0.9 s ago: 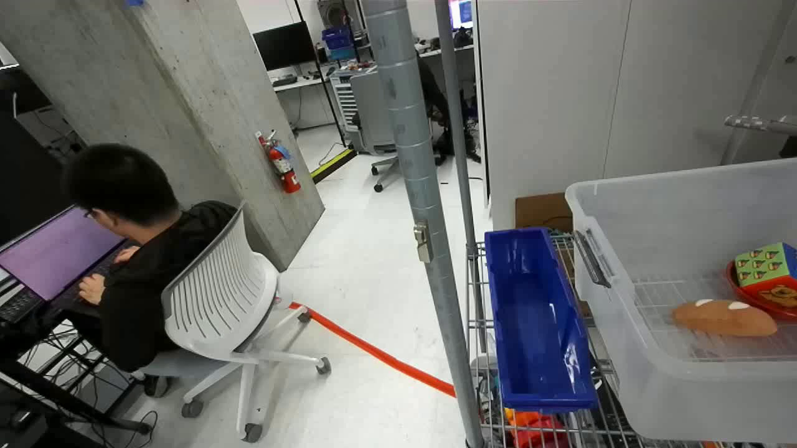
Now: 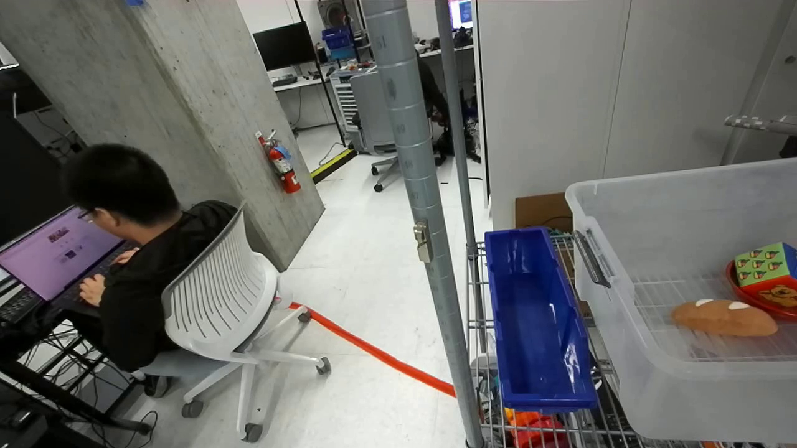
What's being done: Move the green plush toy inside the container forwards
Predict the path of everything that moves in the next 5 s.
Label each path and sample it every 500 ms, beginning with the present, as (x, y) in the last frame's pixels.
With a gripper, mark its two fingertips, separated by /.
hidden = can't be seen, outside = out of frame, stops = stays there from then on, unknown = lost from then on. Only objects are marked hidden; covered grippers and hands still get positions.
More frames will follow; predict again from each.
gripper: outside outside/(731, 271) outside/(713, 198) (764, 220)/(691, 200) (718, 254)/(663, 226) (691, 283)/(641, 254) (674, 305)/(629, 274) (659, 316)/(615, 284) (654, 317)/(613, 286) (629, 309)/(611, 295) (623, 298)/(618, 295)

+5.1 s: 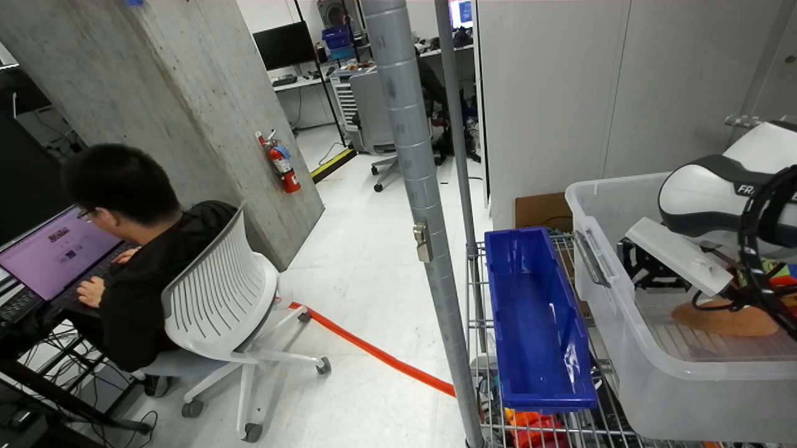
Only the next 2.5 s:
green plush toy: hidden (646, 280) (670, 333) hidden hidden hidden
gripper: (626, 292)/(621, 289) (651, 275)/(646, 271) (683, 326)/(676, 322) (706, 369)/(698, 365) (741, 384)/(700, 367) (770, 387)/(691, 363)

